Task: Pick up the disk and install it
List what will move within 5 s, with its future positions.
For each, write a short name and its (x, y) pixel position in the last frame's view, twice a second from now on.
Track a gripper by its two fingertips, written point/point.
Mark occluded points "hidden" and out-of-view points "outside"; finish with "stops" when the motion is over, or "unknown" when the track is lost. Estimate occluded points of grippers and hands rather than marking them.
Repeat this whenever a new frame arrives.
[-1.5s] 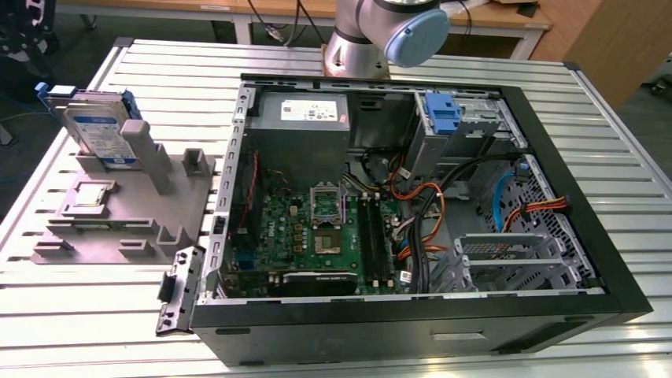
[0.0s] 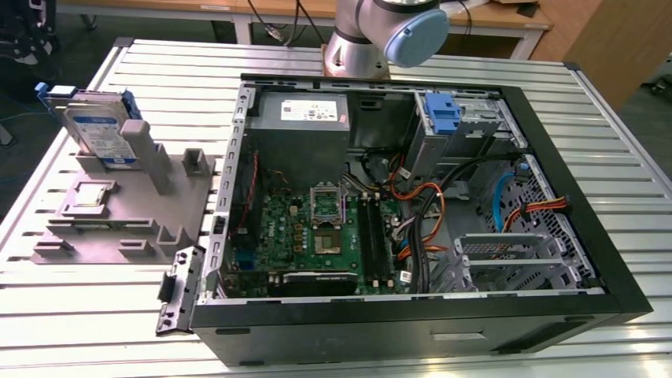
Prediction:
gripper: (51, 77)/(50, 77) (51, 76)/(51, 76) (51, 77)/(51, 77) (53, 77)/(53, 77) (53, 77)/(53, 77) (53, 77)/(53, 77) (53, 77)/(53, 77) (54, 76)/(52, 78) (58, 71)/(47, 83) (61, 68)/(43, 88) (62, 71)/(44, 93)

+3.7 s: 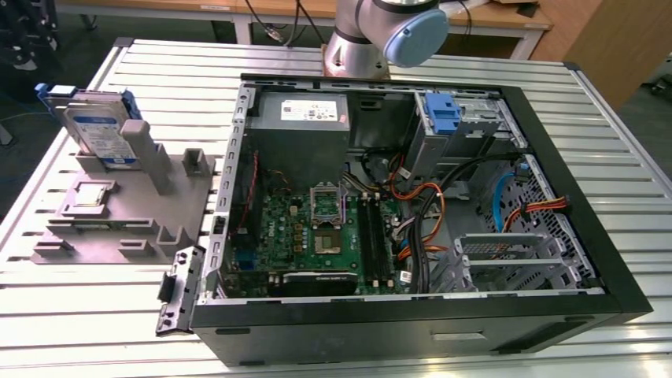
gripper: (56, 74)/(50, 80) (59, 69)/(46, 85) (61, 69)/(43, 90) (62, 72)/(45, 93) (62, 73)/(45, 94) (64, 74)/(48, 96) (66, 76)/(50, 98) (66, 78)/(50, 100) (66, 80)/(51, 102) (68, 84)/(53, 106) (71, 89)/(56, 111)

